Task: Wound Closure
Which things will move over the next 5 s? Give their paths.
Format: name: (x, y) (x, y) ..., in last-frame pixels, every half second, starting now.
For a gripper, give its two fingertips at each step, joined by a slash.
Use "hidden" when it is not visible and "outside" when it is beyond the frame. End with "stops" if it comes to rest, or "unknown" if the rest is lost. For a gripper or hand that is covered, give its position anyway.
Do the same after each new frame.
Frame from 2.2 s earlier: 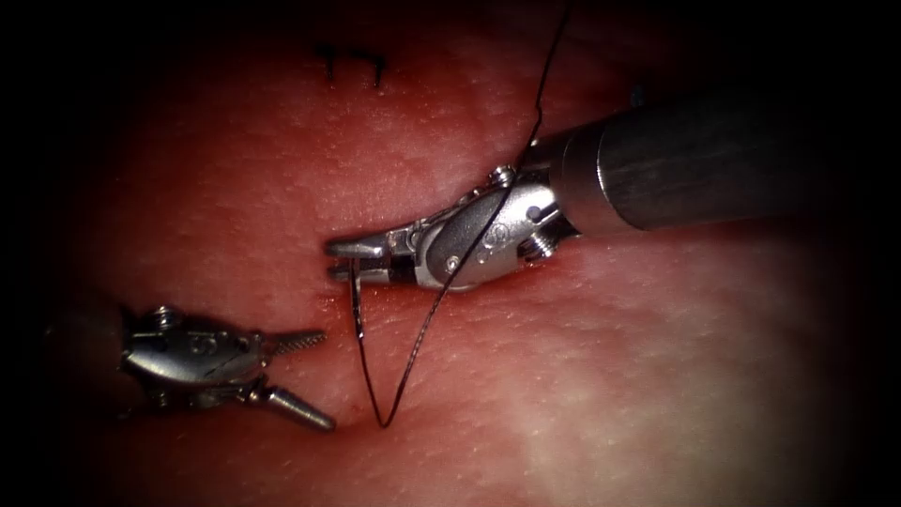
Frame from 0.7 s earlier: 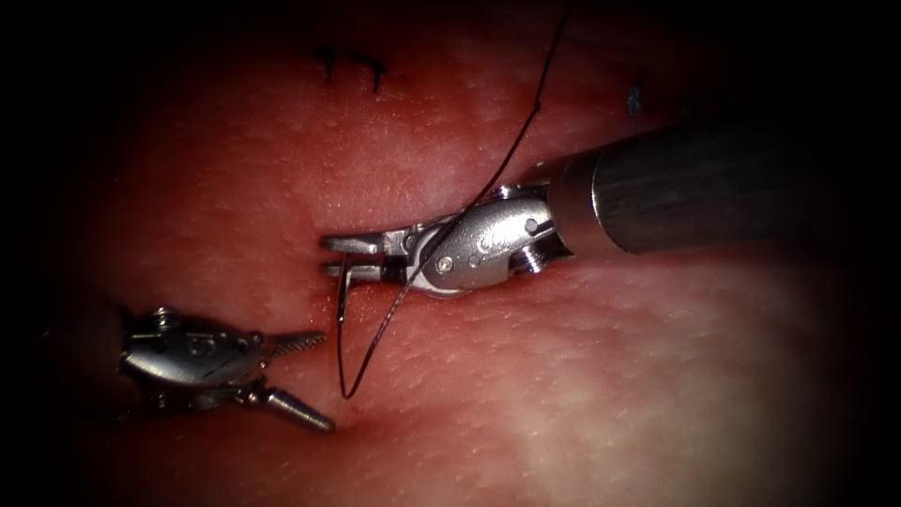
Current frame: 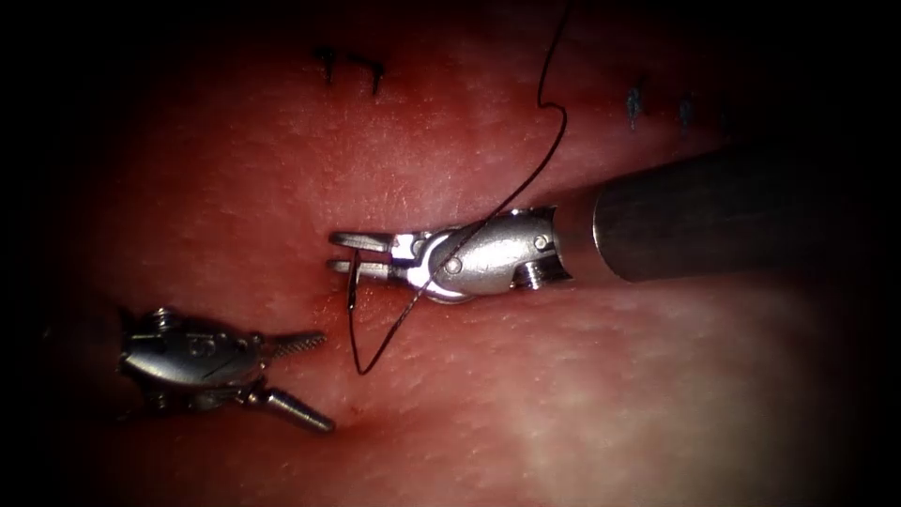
curved suture needle: (353, 282) (328, 292) (329, 301) (326, 315) (344, 304) (362, 293) (361, 288) (360, 282) (357, 275) (360, 260) (372, 233)
black suture thread: (486, 220) (435, 197) (425, 210) (405, 236) (444, 245) (483, 253) (474, 252) (464, 250) (458, 227) (463, 182) (480, 151)
left gripper: (324, 338)/(334, 428) (322, 339)/(332, 430) (322, 339)/(332, 430) (321, 338)/(332, 428) (321, 330)/(331, 422) (321, 323)/(329, 415) (327, 324)/(336, 415) (333, 325)/(342, 415) (336, 326)/(347, 416) (346, 325)/(357, 415) (371, 319)/(380, 409)
right gripper: (329, 238)/(328, 265) (306, 249)/(303, 276) (311, 256)/(308, 285) (320, 264)/(319, 293) (342, 247)/(347, 294) (365, 230)/(374, 296) (360, 217)/(363, 289) (356, 204)/(351, 282) (344, 207)/(338, 267) (335, 215)/(334, 243) (344, 192)/(343, 219)

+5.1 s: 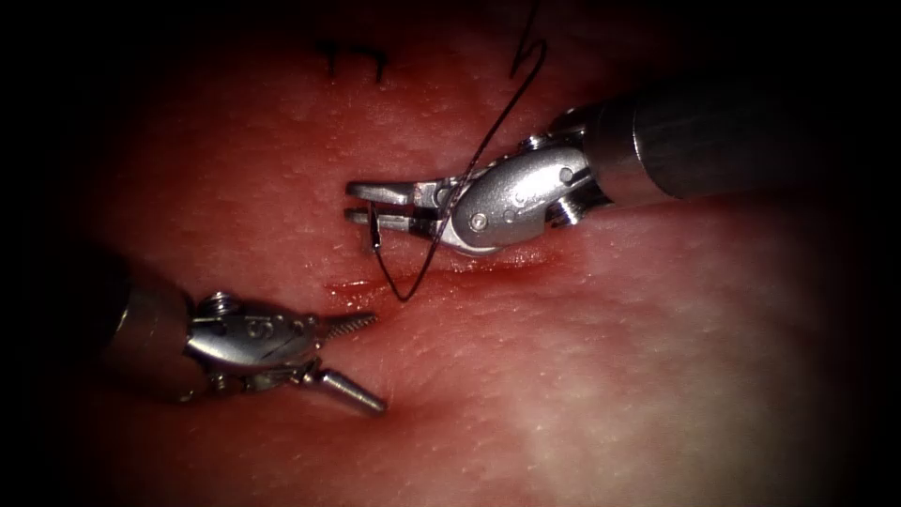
curved suture needle: (374, 228) (369, 213) (363, 197) (358, 211) (354, 232) (352, 249) (358, 244) (365, 237) (372, 248) (383, 250) (384, 228)
black suture thread: (483, 145) (439, 95) (395, 45) (383, 35) (379, 35) (375, 34) (374, 30) (386, 29) (392, 32) (436, 61) (514, 113)
left gripper: (376, 318)/(384, 408) (376, 321)/(381, 414) (376, 325)/(377, 419) (369, 332)/(373, 422) (361, 340)/(369, 425) (354, 346)/(365, 426) (354, 344)/(363, 424) (356, 343)/(363, 425) (356, 349)/(362, 431) (358, 348)/(362, 430) (363, 330)/(362, 415)
right gripper: (346, 187)/(345, 214) (342, 171)/(339, 194) (337, 155)/(332, 173) (332, 173)/(326, 191) (327, 199)/(320, 218) (324, 226)/(318, 244) (334, 254)/(330, 263) (341, 260)/(338, 267) (348, 269)/(345, 276) (358, 274)/(352, 288) (386, 243)/(372, 286)

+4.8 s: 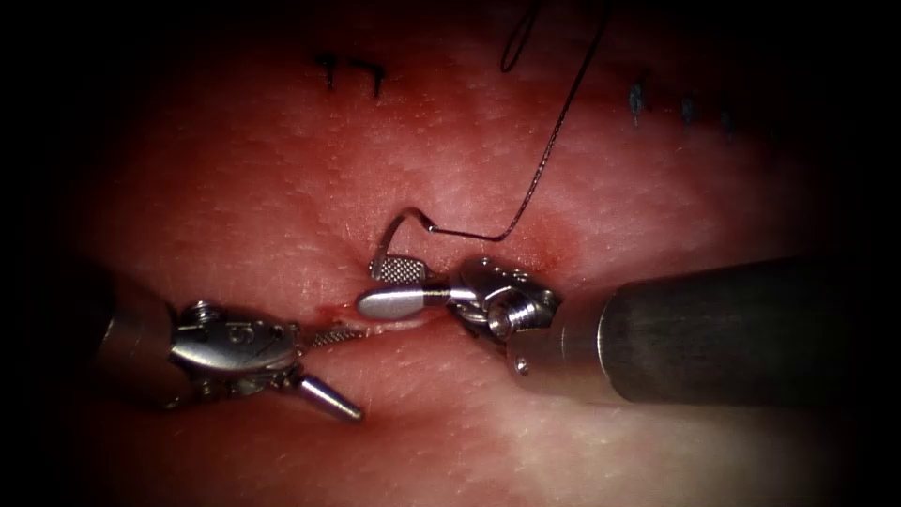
curved suture needle: (397, 231) (365, 223) (360, 225) (357, 225) (355, 224) (352, 224) (366, 225) (373, 210) (364, 223) (355, 237) (345, 238)
black suture thread: (555, 137) (453, 77) (436, 85) (431, 88) (426, 92) (420, 93) (429, 49) (434, 54) (416, 41) (398, 29) (427, 88)
right gripper: (372, 268)/(358, 304) (408, 207)/(393, 259) (377, 148)/(359, 223) (359, 146)/(347, 225) (340, 143)/(336, 227) (322, 142)/(317, 232) (339, 166)/(338, 196) (355, 138)/(351, 163) (343, 153)/(338, 182) (331, 167)/(325, 200) (327, 252)/(323, 279)

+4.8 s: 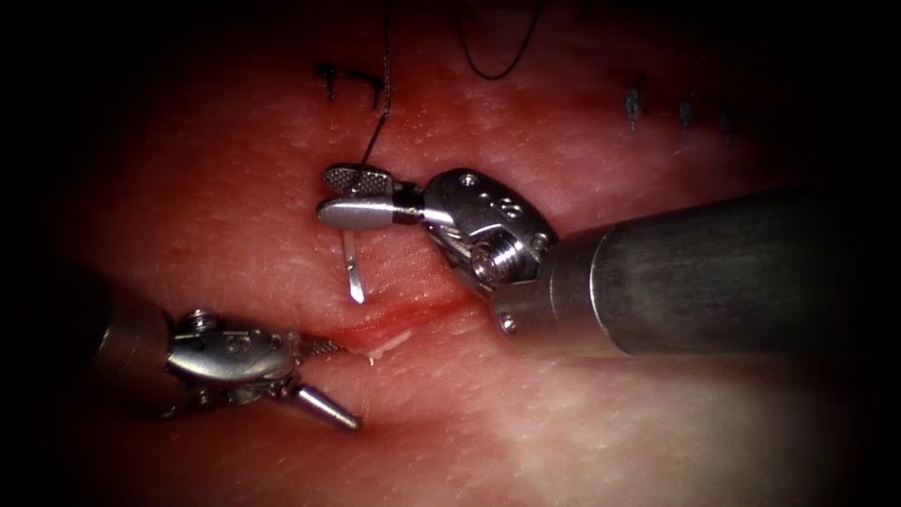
curved suture needle: (349, 245) (338, 227) (338, 227) (345, 213) (332, 224) (332, 225) (340, 223) (344, 221) (345, 231) (349, 245) (354, 269)
black suture thread: (387, 21) (487, 189) (493, 190) (507, 92) (470, 134) (446, 130) (442, 107) (418, 61) (423, 28) (495, 34) (505, 56)
left gripper: (348, 348)/(358, 427) (358, 328)/(358, 414) (358, 327)/(358, 414) (358, 328)/(356, 414) (358, 328)/(356, 414) (358, 328)/(356, 414) (358, 329)/(356, 415) (356, 331)/(356, 417) (351, 338)/(356, 421) (345, 348)/(355, 426) (344, 349)/(354, 427)
right gripper: (324, 176)/(317, 211) (332, 366)/(332, 380) (348, 248)/(348, 304) (339, 206)/(334, 279) (340, 168)/(340, 247) (321, 153)/(329, 235) (315, 161)/(321, 218) (313, 179)/(314, 205) (318, 188)/(315, 209) (325, 207)/(319, 226) (331, 239)/(325, 256)

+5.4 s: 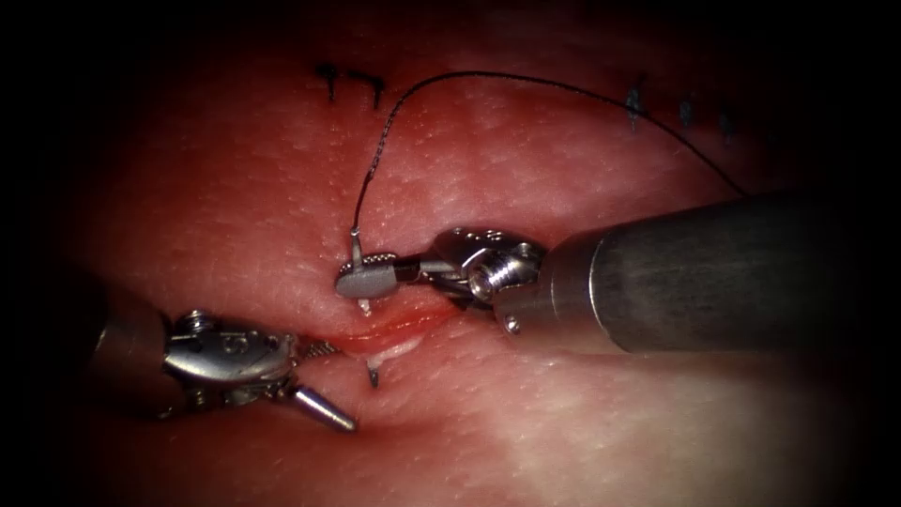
curved suture needle: (362, 293) (389, 253) (377, 259) (373, 286) (368, 292) (364, 267) (359, 242) (359, 292) (367, 296) (372, 280) (372, 274)
black suture thread: (521, 79) (528, 37) (511, 37) (526, 57) (527, 61) (506, 41) (486, 21) (450, 69) (469, 70) (462, 61) (463, 58)
left gripper: (342, 349)/(353, 427) (359, 334)/(356, 418) (356, 338)/(356, 421) (349, 346)/(355, 425) (347, 347)/(355, 426) (351, 339)/(356, 422) (356, 331)/(356, 417) (358, 334)/(356, 420) (327, 332)/(321, 430) (351, 324)/(349, 430) (383, 287)/(393, 384)
right gripper: (339, 269)/(335, 284) (370, 245)/(367, 252) (359, 252)/(356, 259) (355, 273)/(352, 281) (348, 268)/(345, 277) (337, 222)/(334, 235) (327, 176)/(322, 193) (325, 242)/(321, 255) (351, 234)/(342, 268) (405, 177)/(401, 206) (436, 159)/(431, 183)

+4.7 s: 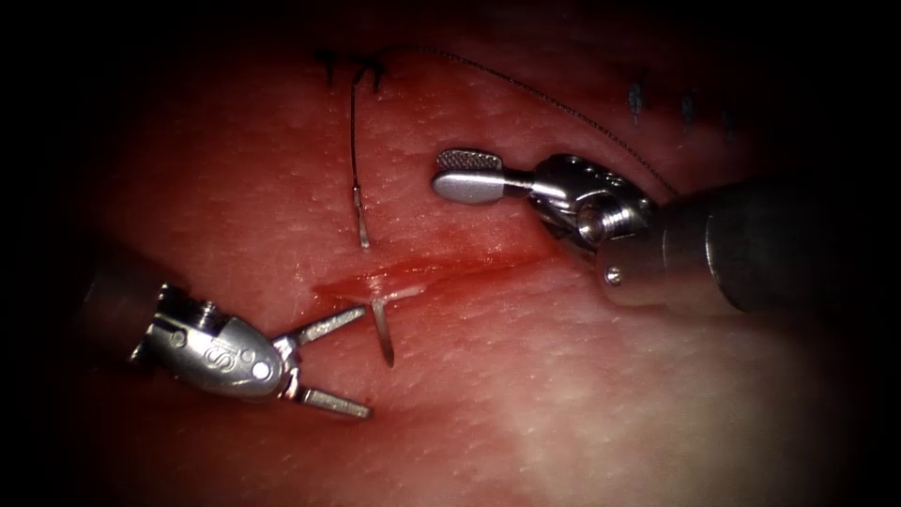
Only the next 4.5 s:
curved suture needle: (372, 276) (372, 273) (379, 293) (381, 287) (375, 244) (370, 200) (385, 212) (401, 234) (410, 241) (432, 248)
black suture thread: (462, 58) (465, 58) (466, 82) (488, 108) (538, 139) (588, 170) (574, 166) (549, 156) stops
left gripper: (365, 311)/(370, 413) (396, 270)/(408, 365) (400, 303)/(409, 354) (402, 311)/(409, 338) (402, 283)/(407, 312) (401, 255)/(404, 287) (419, 271)/(421, 304) (438, 294)/(439, 325) (445, 301)/(445, 332) (388, 260)/(404, 377)
right gripper: (436, 158)/(432, 184) (436, 161)/(431, 182) (437, 164)/(433, 177) (441, 165)/(440, 176) (449, 162)/(452, 178) (457, 160)/(465, 181) (426, 191)/(429, 207) (390, 225)/(387, 234) (372, 230)/(369, 238) (394, 207)/(393, 220)

